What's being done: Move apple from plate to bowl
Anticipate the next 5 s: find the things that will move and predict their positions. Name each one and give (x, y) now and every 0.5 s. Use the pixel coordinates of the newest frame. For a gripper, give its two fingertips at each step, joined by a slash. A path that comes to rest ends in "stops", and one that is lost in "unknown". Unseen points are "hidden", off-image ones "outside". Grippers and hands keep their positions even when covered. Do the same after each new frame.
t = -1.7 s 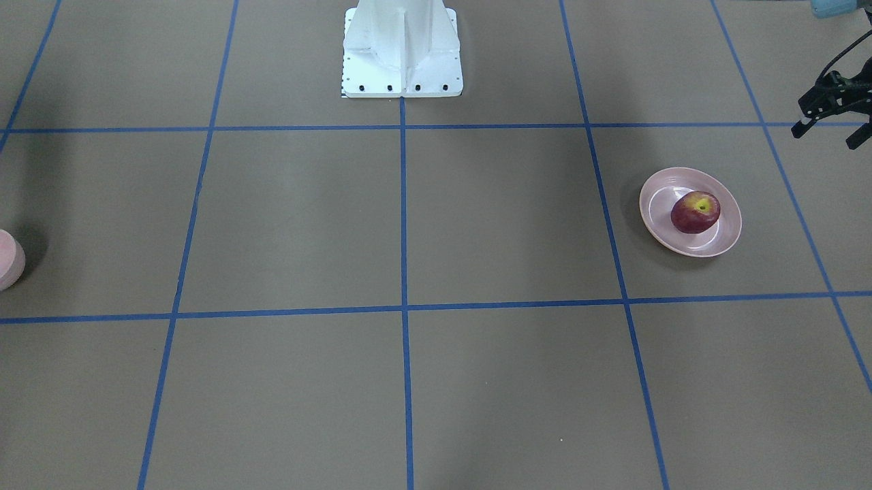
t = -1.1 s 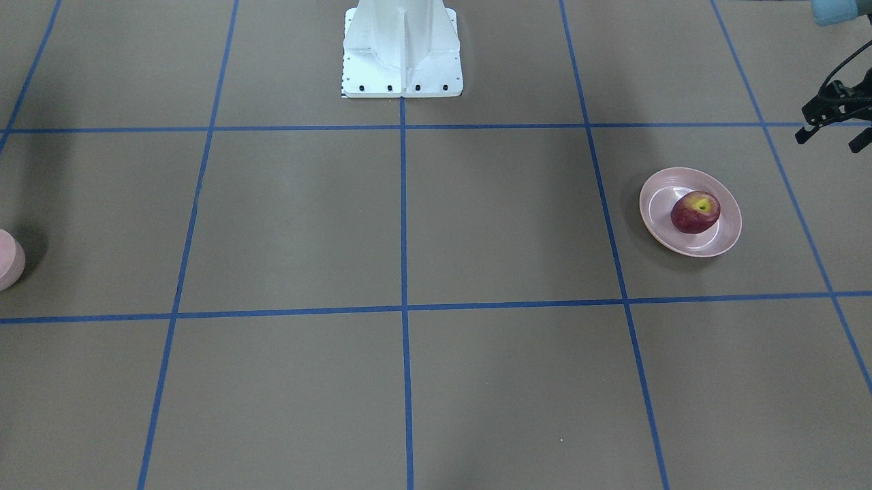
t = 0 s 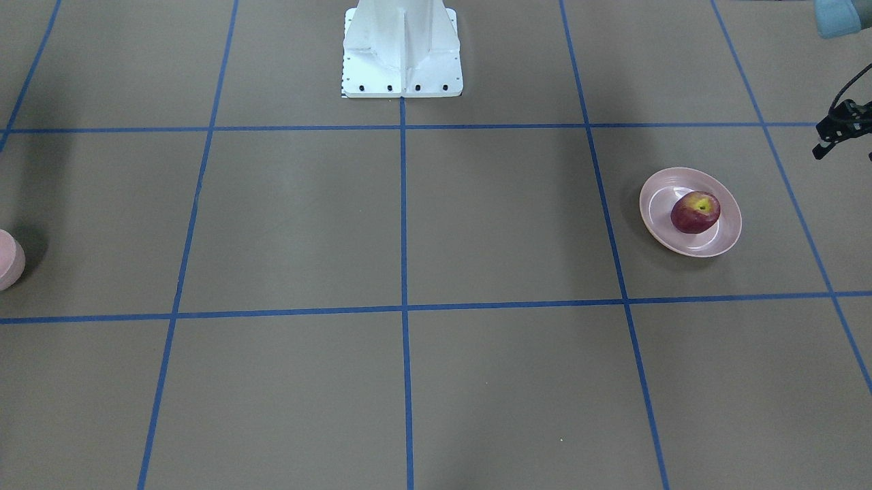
small pink bowl: (0, 260) (0, 260) (0, 260) (0, 260) (0, 260) (0, 260) (0, 260) (34, 257) (104, 252) (199, 252) (318, 257)
robot's left gripper: (870, 162)/(818, 157) (869, 162)/(817, 158) (869, 164)/(817, 160) (869, 165)/(817, 162) (869, 169)/(818, 165) (870, 169)/(819, 166) (871, 172)/(819, 169) (871, 174)/(819, 171) (870, 175)/(818, 172) (863, 186)/(811, 183) (816, 196)/(767, 193)
robot's right gripper: outside outside outside outside outside outside outside outside (22, 259)/(19, 260) (243, 255)/(241, 255) (374, 252)/(372, 252)

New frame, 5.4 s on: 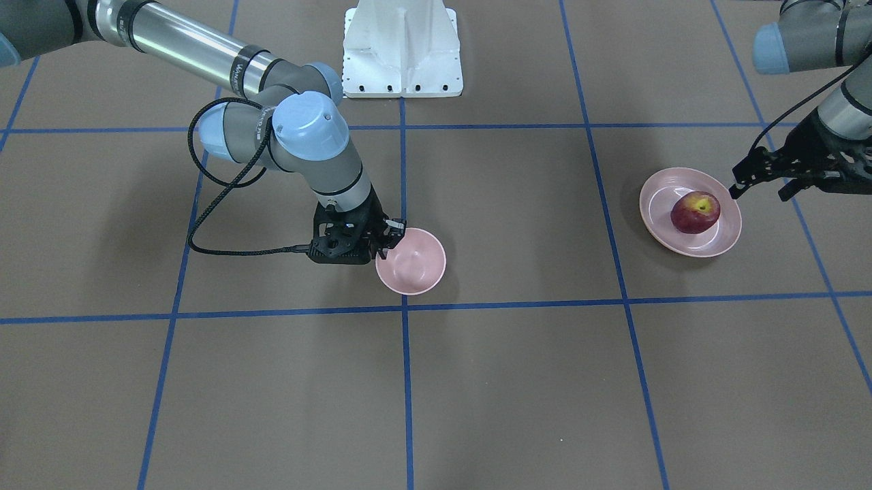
red apple: (695, 212) (695, 212) (695, 212) (684, 212) (620, 211) (556, 210) (485, 231) (413, 254) (407, 259) stops
robot's left gripper: (780, 199)/(733, 196) (740, 205)/(694, 204) (721, 208)/(676, 208) (720, 215)/(677, 216) (693, 207)/(656, 205) (582, 208)/(544, 210) (456, 245)/(415, 254) (429, 249)/(389, 260) (428, 249)/(388, 259) (435, 253)/(388, 263) (488, 220)/(441, 225)
robot's right gripper: (385, 257)/(376, 256) (395, 258)/(371, 257) (361, 244)/(312, 244) (305, 233)/(257, 234) (231, 224)/(182, 228) (117, 215)/(63, 225) (58, 212)/(1, 223) (53, 213)/outside (53, 214)/outside (52, 217)/outside (39, 218)/outside

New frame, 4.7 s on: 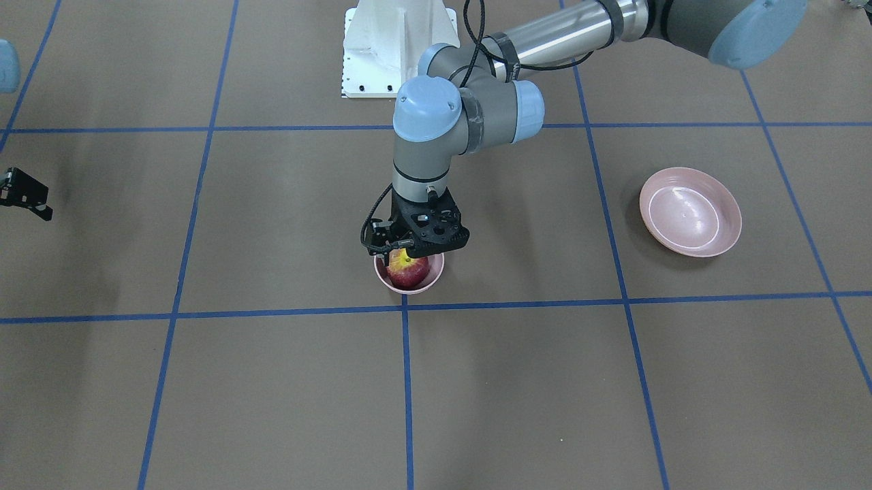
robot's left gripper: (437, 250)/(390, 260) (538, 202)/(490, 202) (713, 196)/(660, 188) (834, 216)/(782, 205) (846, 225)/(795, 215) stops
robot's right gripper: (52, 217)/outside (26, 217)/outside outside outside outside outside outside outside outside outside outside

